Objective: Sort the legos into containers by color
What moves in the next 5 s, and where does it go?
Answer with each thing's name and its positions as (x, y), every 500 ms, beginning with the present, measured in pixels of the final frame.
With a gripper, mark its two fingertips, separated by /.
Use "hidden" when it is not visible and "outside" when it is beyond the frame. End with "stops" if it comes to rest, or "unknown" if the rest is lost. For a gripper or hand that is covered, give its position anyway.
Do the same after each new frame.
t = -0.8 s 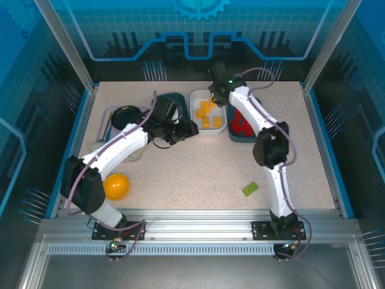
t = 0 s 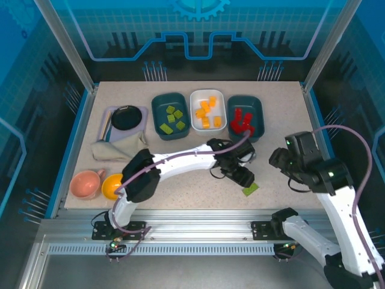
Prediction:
green rectangular lego brick: (250, 189) hidden hidden hidden hidden hidden hidden (162, 117) stops
robot's left gripper: (235, 176)/(247, 184) (242, 184)/(254, 195) (242, 186)/(250, 193) (239, 182)/(244, 186) (210, 133)/(216, 134) (167, 110)/(173, 108) (159, 113)/(164, 112) (157, 114)/(167, 112) (153, 107)/(173, 98) (109, 148)/(133, 142) (107, 161)/(128, 154)
robot's right gripper: (276, 158)/(290, 167) (282, 154)/(299, 164) (277, 153)/(294, 162) (276, 152)/(293, 161) (246, 138)/(259, 144) (211, 117)/(223, 120) (199, 111)/(210, 117) (198, 111)/(209, 116) (219, 112)/(239, 114) (253, 146)/(275, 150) (248, 144)/(269, 142)

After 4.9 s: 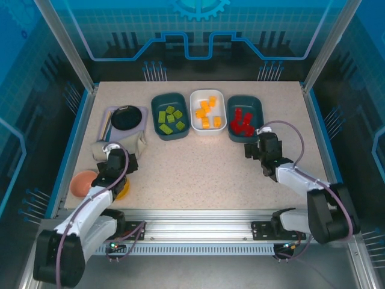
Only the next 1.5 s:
robot's left gripper: (107, 163)/(128, 157) (114, 142)/(134, 136) (120, 141)/(140, 137) (121, 137)/(141, 134)
robot's right gripper: (251, 145)/(272, 144) (249, 136)/(270, 133) stops

